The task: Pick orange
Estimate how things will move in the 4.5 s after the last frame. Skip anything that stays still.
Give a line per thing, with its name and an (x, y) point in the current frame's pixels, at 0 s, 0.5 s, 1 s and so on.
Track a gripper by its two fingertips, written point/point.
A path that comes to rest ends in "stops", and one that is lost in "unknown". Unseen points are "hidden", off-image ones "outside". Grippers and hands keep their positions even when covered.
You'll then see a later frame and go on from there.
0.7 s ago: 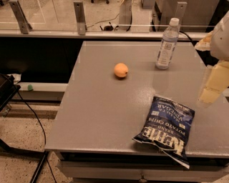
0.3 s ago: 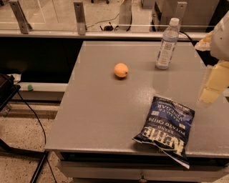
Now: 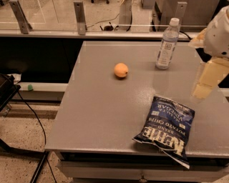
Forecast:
robot gripper with yellow fingers: (195, 101)/(189, 45) (170, 83)/(161, 34) (159, 75)/(149, 29) (152, 74)/(143, 30) (142, 77)/(133, 39) (135, 81)/(129, 44) (129, 84)/(125, 49) (127, 85)/(124, 55) (124, 80)/(123, 65) (124, 80)/(123, 66)

